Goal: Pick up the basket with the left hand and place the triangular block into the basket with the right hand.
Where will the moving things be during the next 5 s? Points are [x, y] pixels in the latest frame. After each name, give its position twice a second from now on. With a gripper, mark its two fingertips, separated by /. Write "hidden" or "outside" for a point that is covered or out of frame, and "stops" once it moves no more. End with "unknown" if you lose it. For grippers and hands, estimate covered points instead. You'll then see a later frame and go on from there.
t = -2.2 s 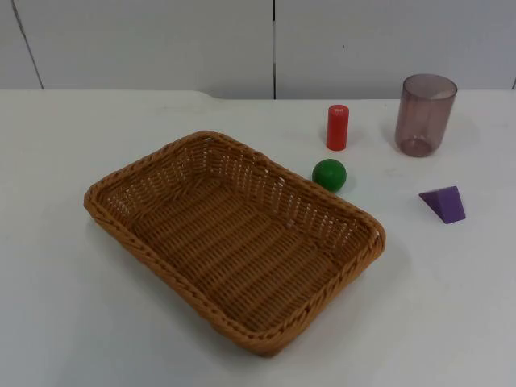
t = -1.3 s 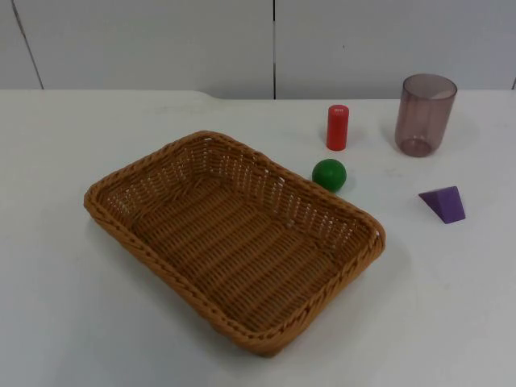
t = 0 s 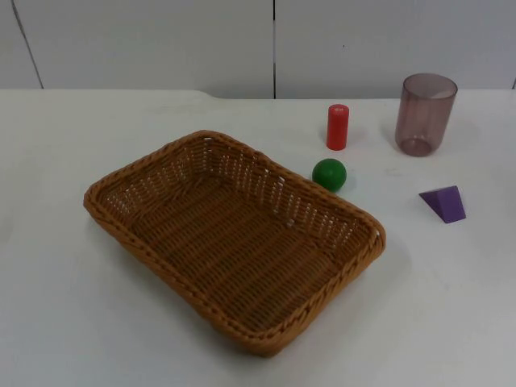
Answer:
brown wicker basket: [234, 239] [234, 239] [234, 239] [234, 239] [233, 231] [231, 217] [230, 204] [218, 168] [200, 117] [193, 116] [202, 142]
robot's left gripper: outside outside/[74, 135] [116, 260]/[182, 206] [142, 298]/[195, 235] [170, 300]/[220, 244] [203, 288]/[209, 280] [188, 256]/[196, 249] [106, 163]/[115, 159] [102, 88]/[112, 83] [106, 97]/[116, 91] [124, 133]/[134, 129]

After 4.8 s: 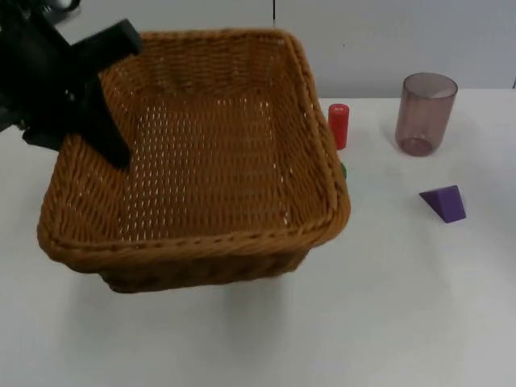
brown wicker basket: [199, 160] [207, 114] [208, 127] [208, 127] [208, 127] [208, 127] [212, 126] [219, 125] [238, 130] [253, 134] [253, 134]
purple triangular block: [445, 202] [445, 202] [445, 202] [445, 202] [443, 202] [452, 189] [463, 93] [453, 7] [358, 43] [283, 73] [285, 84]
robot's left gripper: [118, 166]/[128, 161] [128, 128]/[137, 123] [130, 136]/[139, 131] [130, 136]/[139, 131] [130, 136]/[139, 131] [130, 136]/[139, 131] [130, 136]/[139, 131] [145, 137]/[154, 132] [172, 141]/[182, 137] stops
robot's right gripper: outside [483, 154]/outside [434, 174]/[491, 163] [429, 212]/[484, 201] [446, 209]/[468, 204] [454, 198]/[475, 195] [505, 92]/outside outside outside [292, 75]/[312, 65] [295, 80]/[315, 70]

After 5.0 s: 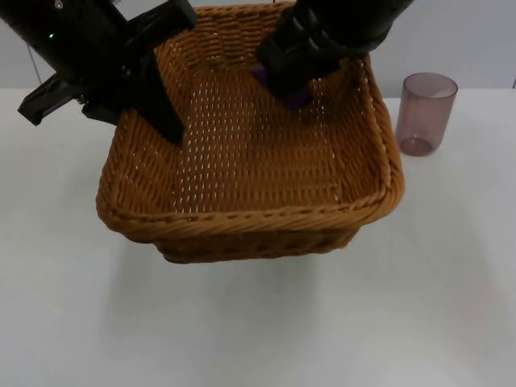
brown wicker basket: [253, 134] [253, 134] [253, 134] [253, 133] [253, 132] [251, 152] [249, 173] [239, 195] [228, 197] [224, 202] [226, 208]
purple triangular block: [285, 84] [281, 96] [278, 107] [277, 106] [277, 105] [275, 127] [274, 148] [262, 172] [241, 176] [233, 181] [235, 188]
robot's left gripper: [172, 141]/[182, 136] [172, 141]/[182, 136] [172, 141]/[182, 136] [172, 140]/[182, 136] [172, 140]/[182, 135] [173, 137]/[182, 132] [176, 165]/[185, 161] [169, 203]/[177, 199] [158, 206]/[165, 202] [161, 229]/[168, 224] [154, 230]/[176, 216]
robot's right gripper: [295, 80]/[315, 70] [252, 99]/[307, 66] [254, 46]/[316, 12] outside outside outside outside outside stops

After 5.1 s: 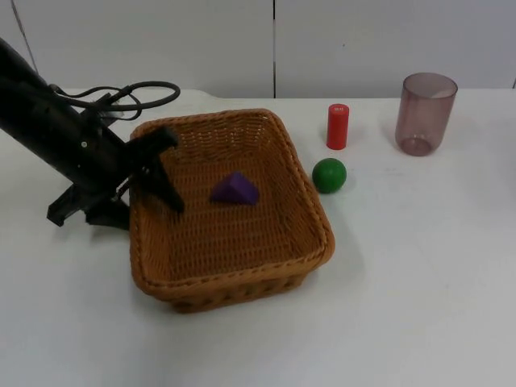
robot's left gripper: [149, 232]/[181, 212] [63, 167]/[132, 146] outside outside outside outside outside outside stops

